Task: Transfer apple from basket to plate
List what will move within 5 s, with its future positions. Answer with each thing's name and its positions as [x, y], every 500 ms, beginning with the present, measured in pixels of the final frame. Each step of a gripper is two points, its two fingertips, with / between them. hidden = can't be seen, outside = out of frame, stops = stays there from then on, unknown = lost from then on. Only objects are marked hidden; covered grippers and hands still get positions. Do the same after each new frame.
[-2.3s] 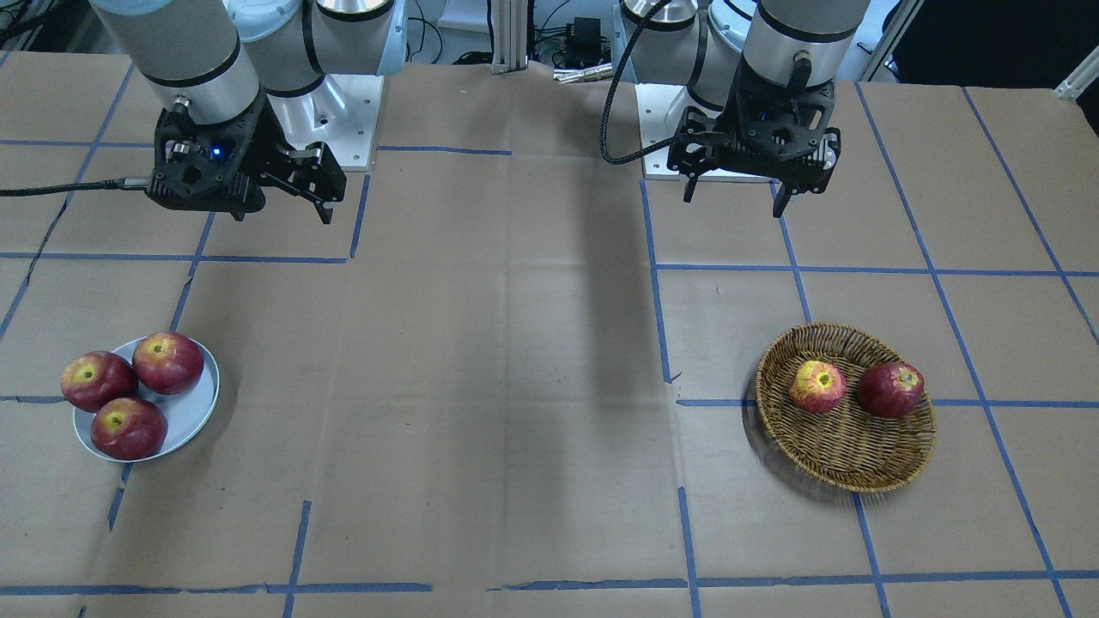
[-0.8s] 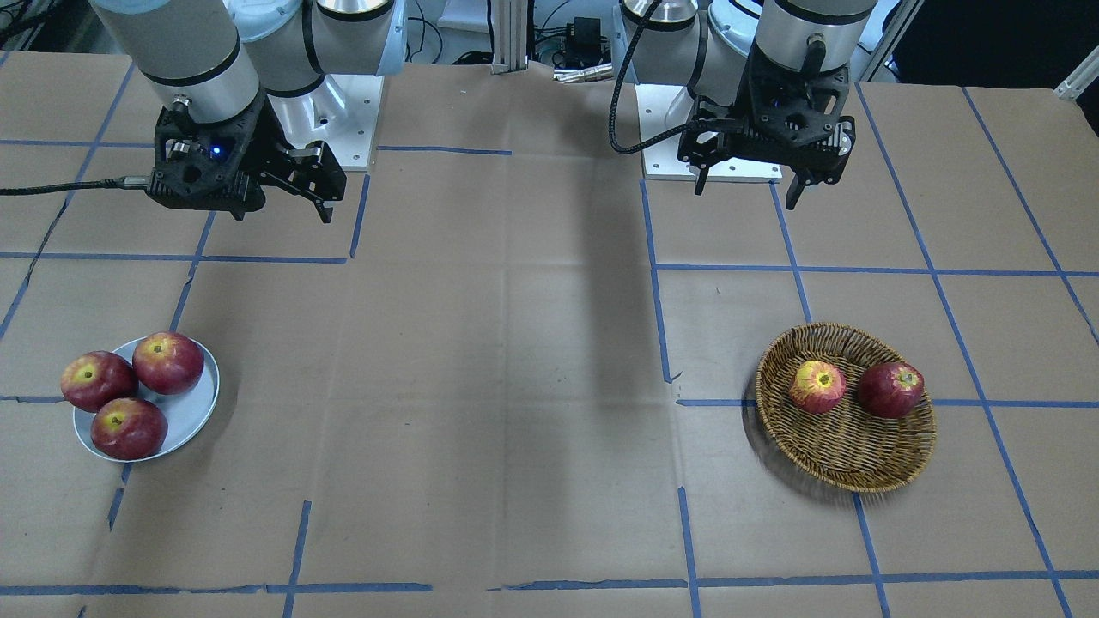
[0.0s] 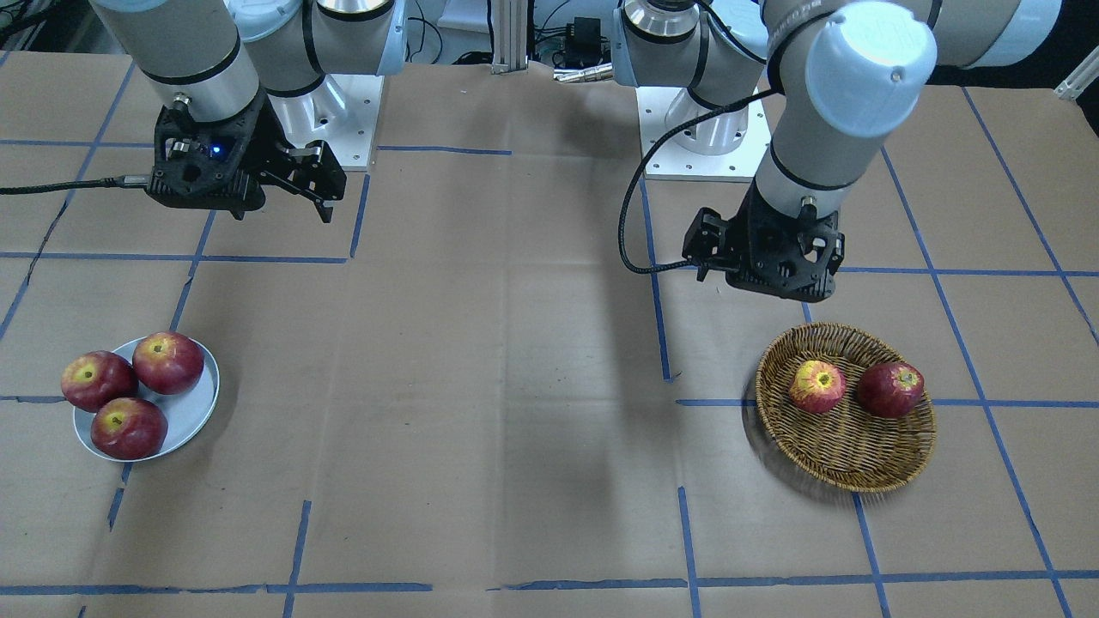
red-yellow apple: [817, 386] [817, 386] [817, 386] [815, 386] [812, 386] [811, 387] [807, 387] [745, 382] [684, 376] [622, 371] [581, 381]
robot's left gripper: [779, 289]/[703, 273] [844, 375]/[777, 346] [861, 414]/[799, 380] [843, 404]/[786, 372] [834, 394]/[780, 364] [834, 394]/[781, 365] [828, 399]/[787, 377] [825, 403]/[790, 385] [766, 384]/[727, 368] [642, 379]/[600, 366] [526, 410]/[488, 396]

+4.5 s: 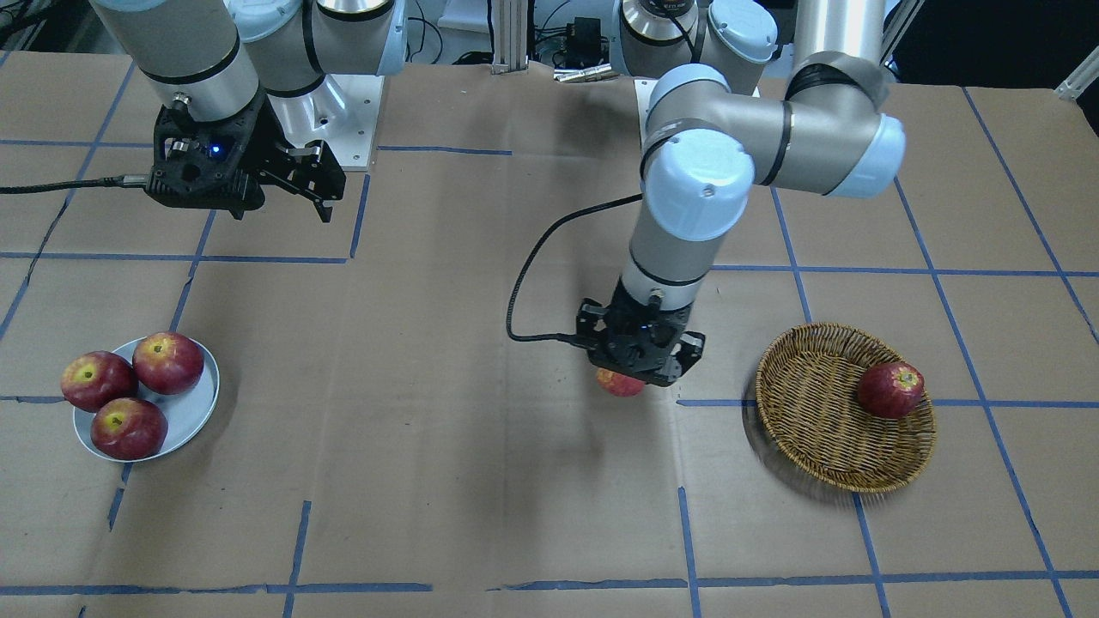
red-yellow apple: [622, 371] [581, 381] [541, 392] [500, 402] stops
robot's left gripper: [641, 379]/[599, 366] [525, 410]/[487, 396] [512, 414]/[475, 401] [514, 410]/[479, 397] [524, 411]/[469, 391] [538, 399]/[473, 376] [646, 301]/[567, 283] [751, 156]/[665, 142] [740, 130]/[660, 116] [734, 152]/[656, 139] [757, 163]/[680, 153]
robot's right gripper: [325, 216]/[246, 213] [325, 216]/[246, 213] [325, 216]/[246, 213] [325, 216]/[246, 213] [325, 216]/[246, 213] [326, 216]/[247, 214] [327, 216]/[248, 215] [325, 225]/[245, 222] [379, 280]/[295, 275] [481, 357]/[401, 349] [520, 401]/[447, 394]

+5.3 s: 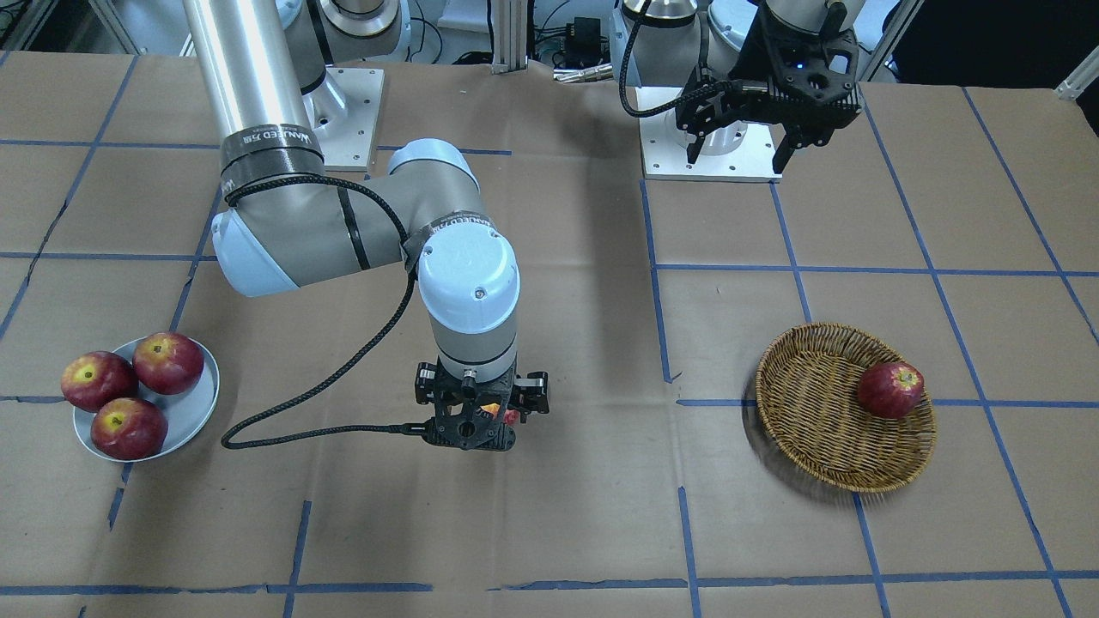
red-yellow apple: [496, 403] hidden hidden hidden hidden [309, 370] [105, 358] [78, 358] [90, 363] [98, 367] [105, 369]
robot's right gripper: [519, 412]/[451, 405] [518, 412]/[455, 407] [533, 409]/[474, 406] [520, 414]/[482, 412] [499, 407]/[455, 404] [338, 384]/[286, 386] [138, 359]/[84, 367] [131, 354]/[85, 364] [131, 365]/[87, 375] [145, 365]/[104, 375] [146, 360]/[75, 375]

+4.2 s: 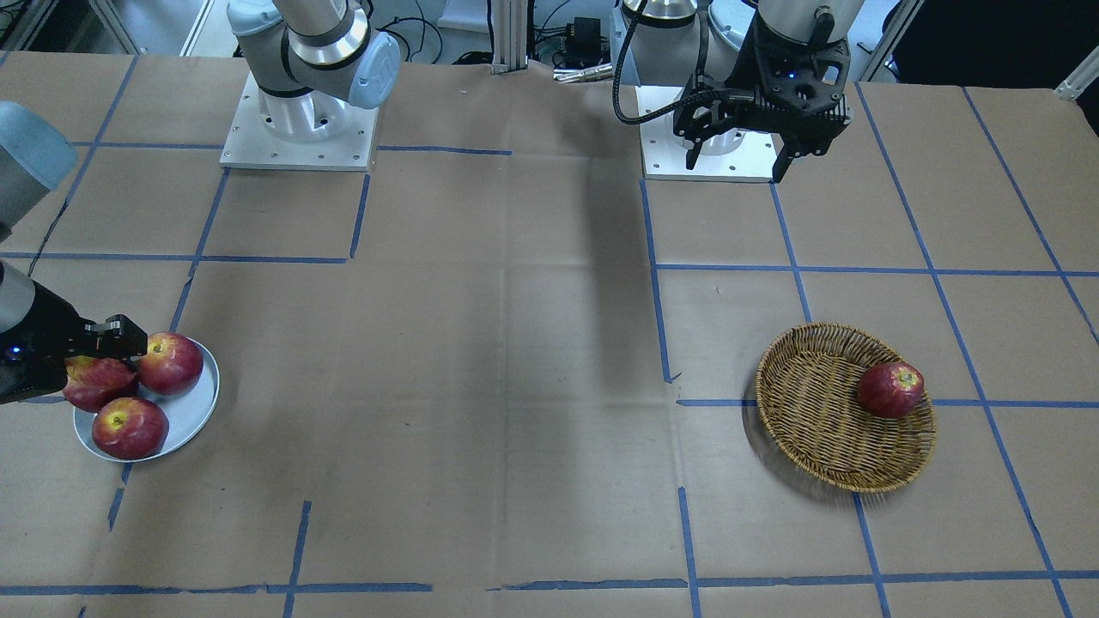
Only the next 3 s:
robot's right gripper: [138, 366]/[96, 375] [146, 365]/[102, 375] [133, 363]/[59, 379] [101, 365]/[14, 386] [126, 334]/[29, 352] [286, 274]/[196, 276] [321, 243]/[237, 243]

